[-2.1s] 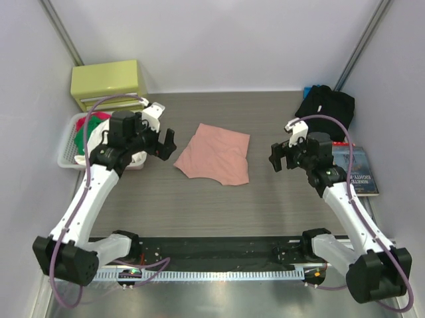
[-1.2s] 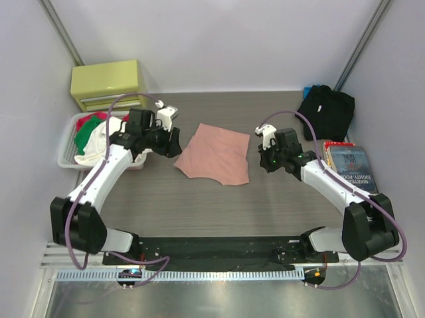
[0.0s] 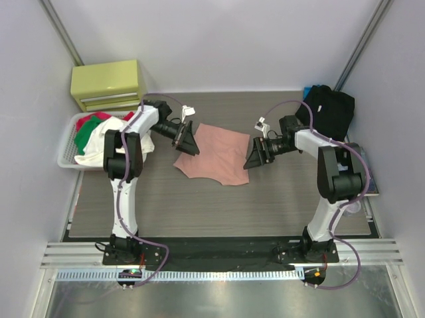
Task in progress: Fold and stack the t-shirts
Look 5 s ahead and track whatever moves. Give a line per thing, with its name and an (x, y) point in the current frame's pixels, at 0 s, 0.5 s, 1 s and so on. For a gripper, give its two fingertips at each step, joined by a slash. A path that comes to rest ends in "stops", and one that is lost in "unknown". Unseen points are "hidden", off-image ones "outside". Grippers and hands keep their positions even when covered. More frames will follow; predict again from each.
pink t-shirt: (216, 155) (216, 155) (216, 155) (216, 155) (214, 159) (214, 159) (213, 160) (213, 160) (213, 160) (211, 166) (196, 206)
robot's left gripper: (196, 155)/(200, 153) (185, 153)/(194, 149) (184, 146)/(193, 143) (193, 147)/(202, 144) (203, 151)/(203, 151) (200, 152)/(207, 149) (179, 152)/(188, 150) (174, 131)/(174, 131) (139, 119)/(139, 119) (121, 124)/(122, 124) (119, 125)/(120, 125)
robot's right gripper: (244, 167)/(250, 165) (245, 167)/(251, 165) (243, 161)/(249, 161) (237, 151)/(243, 152) (230, 157)/(230, 157) (227, 157)/(232, 157) (244, 163)/(252, 162) (260, 153)/(260, 153) (232, 146)/(232, 146) (215, 152)/(215, 152) (198, 187)/(198, 187)

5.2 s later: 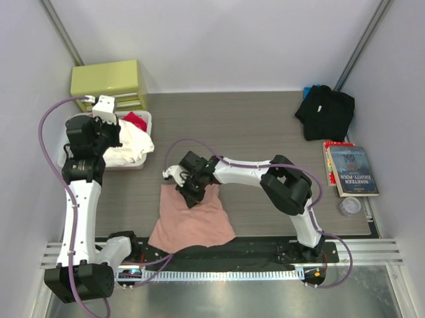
black t-shirt: (326, 113) (326, 113) (326, 113) (326, 113) (326, 113) (326, 113) (326, 113) (325, 113) (318, 114) (308, 116) (312, 116)
robot's left gripper: (120, 126)/(120, 126) (120, 128)/(120, 128) (125, 135)/(125, 135) (128, 136)/(128, 136) (130, 137)/(130, 137) stops
robot's right gripper: (190, 205)/(190, 205) (191, 205)/(191, 205) (185, 171)/(185, 171) (267, 113)/(267, 113) (297, 88)/(297, 88) (323, 105)/(323, 105) (321, 112)/(321, 112) (317, 118)/(317, 118) (289, 124)/(289, 124) (282, 125)/(282, 125) (305, 123)/(305, 123)

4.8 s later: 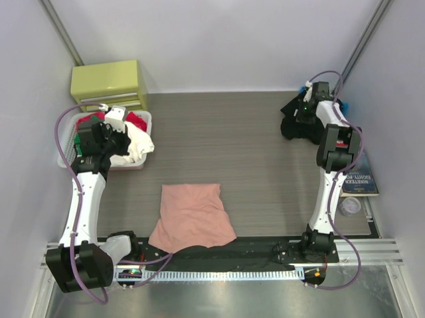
black t-shirt: (310, 117) (314, 115) (314, 115) (314, 115) (313, 115) (313, 115) (313, 115) (306, 114) (284, 109) (272, 115) (268, 127)
blue t-shirt: (324, 109) (325, 110) (325, 110) (325, 110) (325, 110) (325, 110) (325, 110) (321, 110) (308, 112) (291, 121) (289, 134)
robot's right gripper: (296, 124)/(296, 124) (305, 122)/(305, 122) (315, 104)/(315, 104) (342, 93)/(342, 93) (344, 103)/(344, 103) (338, 122)/(338, 122) (335, 122)/(335, 122) (326, 122)/(326, 122) (294, 121)/(294, 121) (278, 131)/(278, 131) (272, 150)/(272, 150)

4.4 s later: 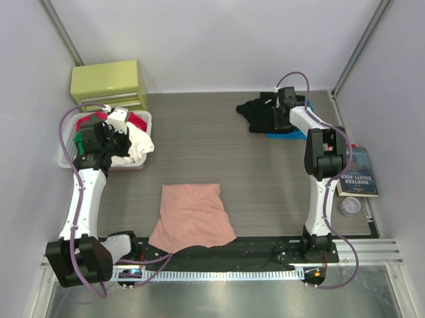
black t-shirt: (273, 114) (268, 126) (264, 137) (263, 140) (263, 140) (263, 140) (263, 140) (263, 140) (263, 140) (272, 142) (274, 142)
blue t-shirt: (292, 120) (289, 132) (287, 145) (287, 148) (287, 148) (287, 148) (287, 148) (287, 148) (287, 148) (295, 147) (297, 147)
robot's right gripper: (279, 130)/(279, 130) (272, 148)/(272, 148) (270, 161)/(270, 161) (280, 150)/(280, 150) (309, 135)/(326, 134) (286, 137)/(299, 138) (286, 142)/(292, 148) (285, 142)/(292, 148) (289, 144)/(289, 144) (305, 144)/(305, 144) (302, 145)/(310, 150)

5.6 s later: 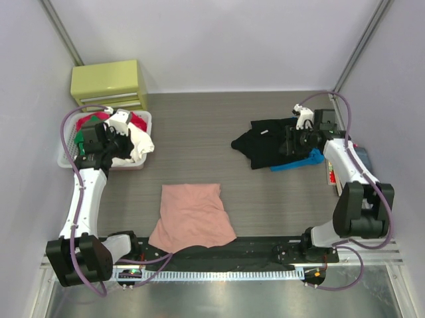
pink t-shirt: (192, 218) (192, 218) (192, 218) (192, 218) (192, 218) (192, 218) (192, 218) (192, 218) (188, 217) (184, 202) (186, 180)
robot's left gripper: (133, 145)/(133, 145) (133, 146)/(133, 146) (133, 146)/(133, 146) (135, 147)/(135, 147) (150, 168)/(150, 168) (138, 171)/(138, 171) (123, 156)/(123, 156) stops
robot's right gripper: (280, 151)/(290, 149) (287, 138)/(287, 138) (284, 144)/(284, 144) (290, 118)/(290, 118) (288, 157)/(288, 157) (262, 179)/(262, 179) (225, 189)/(225, 189) (196, 195)/(196, 195) (195, 205)/(195, 205) (186, 190)/(186, 190) (191, 168)/(191, 168)

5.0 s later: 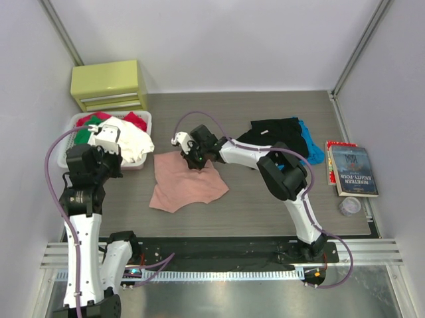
pink t-shirt: (186, 181) (188, 173) (195, 168) (199, 168) stops
robot's left gripper: (121, 157)/(122, 157) (122, 157)/(122, 157) (125, 157)/(125, 157) (131, 158)/(131, 158) (158, 157)/(158, 157) (164, 169)/(173, 166) (172, 160)/(180, 155) (172, 163)/(181, 157) (174, 157)/(181, 150) (177, 159)/(183, 152) (181, 156)/(181, 156)
robot's right gripper: (191, 167)/(191, 167) (193, 161)/(193, 161) (203, 156)/(203, 156) (207, 147)/(207, 147) (259, 152)/(261, 151) (251, 179)/(260, 171) (242, 175)/(248, 172) (233, 172)/(238, 171) (227, 171)/(233, 171) (218, 168)/(224, 167) (221, 170)/(221, 170)

